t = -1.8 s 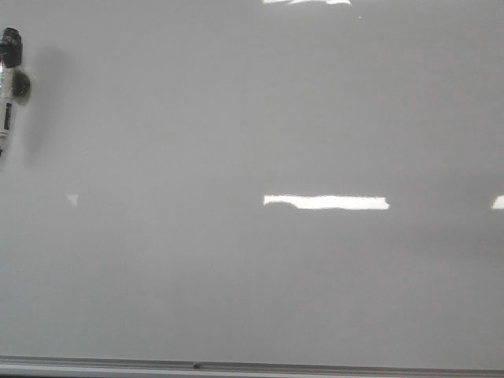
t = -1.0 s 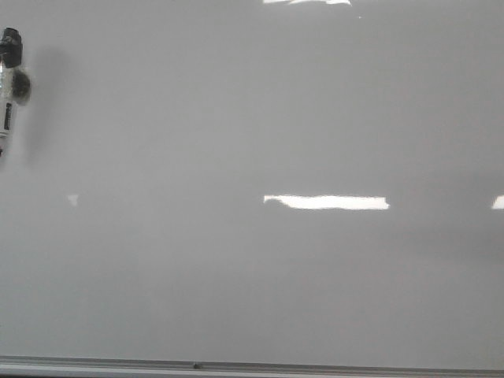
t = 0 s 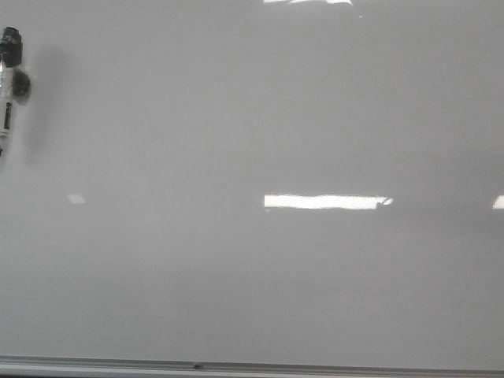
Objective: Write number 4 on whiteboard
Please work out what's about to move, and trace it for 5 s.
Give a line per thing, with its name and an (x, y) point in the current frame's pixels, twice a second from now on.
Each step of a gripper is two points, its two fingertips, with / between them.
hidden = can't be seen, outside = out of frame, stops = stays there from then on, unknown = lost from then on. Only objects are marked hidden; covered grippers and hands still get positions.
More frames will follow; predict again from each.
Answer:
white marker with black cap and taped magnet: (9, 88) (9, 88) (9, 88) (9, 88) (9, 88) (9, 88) (9, 88) (9, 88) (9, 88) (17, 71) (29, 44)
left gripper: outside outside outside outside outside outside outside outside (38, 96)/(25, 126) (33, 89)/(26, 109) (25, 77)/(27, 80)

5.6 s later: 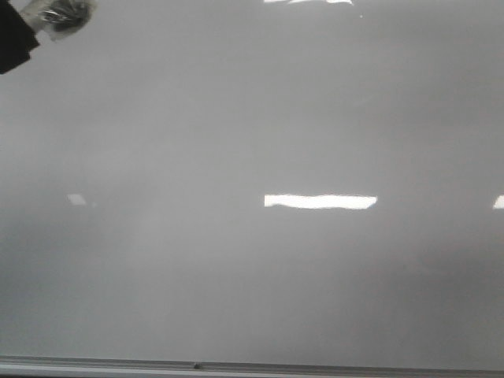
white marker with black cap and taped magnet: (43, 13) (199, 74) (232, 83) (233, 82) (236, 83) (377, 51) (423, 40) (467, 30) (429, 36) (389, 44) (396, 49)
left gripper: (16, 63)/(28, 47) (139, 141)/(158, 122) (168, 153)/(188, 133) (170, 152)/(190, 132) (183, 154)/(203, 134) outside outside outside outside outside outside
right gripper: outside (482, 72)/(446, 44) (374, 66)/(334, 42) (295, 63)/(274, 46) (293, 63)/(274, 46) (426, 24)/(410, 16) (465, 21)/(458, 13) (502, 19)/(502, 10) (458, 23)/(464, 23) (412, 30)/(423, 40) (419, 34)/(430, 45)

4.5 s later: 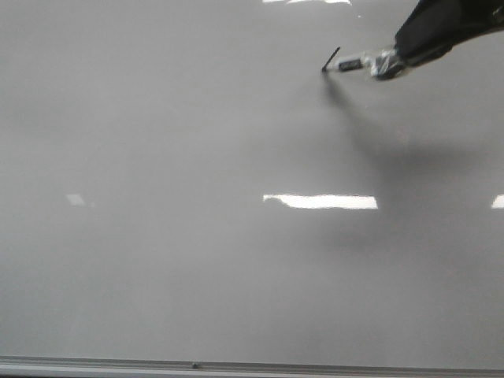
white marker with black cap and taped magnet: (379, 61) (397, 48) (415, 35) (403, 96) (402, 77) (440, 31) (444, 27) (379, 28) (240, 20) hidden hidden
left gripper: outside outside outside outside outside (197, 4)/(180, 0) (412, 105)/(370, 91) (351, 86)/(319, 77) (217, 61)/(191, 55) outside outside
right gripper: (400, 46)/(411, 57) (420, 33)/(431, 44) (440, 21)/(451, 32) (430, 89)/(442, 96) (435, 69)/(449, 74) outside outside outside outside outside outside

